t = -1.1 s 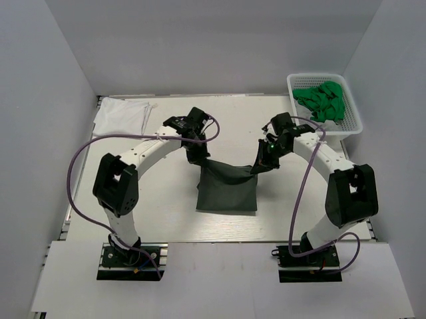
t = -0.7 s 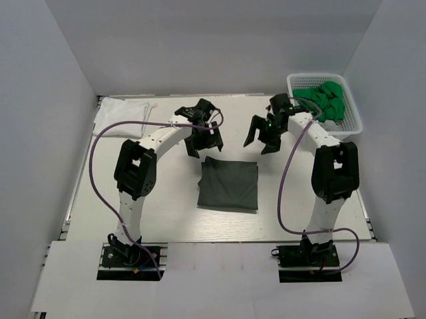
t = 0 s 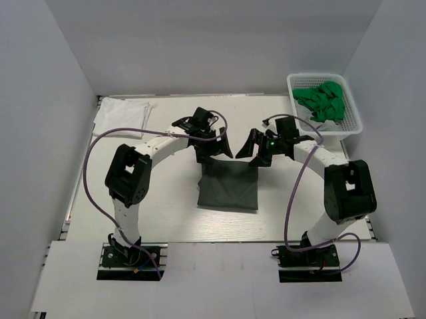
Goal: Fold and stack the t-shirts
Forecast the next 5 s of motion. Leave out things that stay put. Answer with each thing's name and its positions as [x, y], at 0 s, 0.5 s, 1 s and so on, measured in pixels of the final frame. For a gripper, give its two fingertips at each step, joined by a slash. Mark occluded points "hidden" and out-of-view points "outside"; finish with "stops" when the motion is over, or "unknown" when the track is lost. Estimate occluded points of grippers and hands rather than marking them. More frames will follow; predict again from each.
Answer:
dark gray t-shirt: [228, 185] [228, 184] [228, 183] [228, 183] [229, 183] [228, 182] [203, 164] [167, 132] [152, 123] [142, 117] [134, 104]
robot's left gripper: [213, 163]/[231, 156] [204, 168]/[222, 161] [198, 153]/[218, 150] [189, 174]/[209, 172] [202, 183]/[216, 182] [211, 182]/[211, 182] [186, 154]/[186, 154] [156, 117]/[156, 117] [138, 110]/[138, 110] [129, 105]/[129, 105] [124, 94]/[124, 94]
robot's right gripper: [236, 156]/[248, 164] [237, 158]/[248, 167] [239, 145]/[251, 150] [249, 157]/[264, 161] [251, 169]/[266, 173] [254, 171]/[269, 174] [257, 170]/[273, 174] [254, 161]/[270, 166] [250, 150]/[265, 157] [248, 149]/[263, 156] [248, 146]/[262, 154]

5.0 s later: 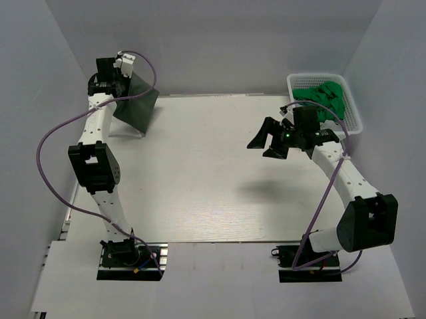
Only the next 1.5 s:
dark gray t-shirt: [134, 104] [127, 108] [122, 117] [120, 119]
robot's left gripper: [124, 94]/[124, 94] [112, 98]/[112, 98] [90, 108]/[110, 109] [99, 103]/[118, 102]

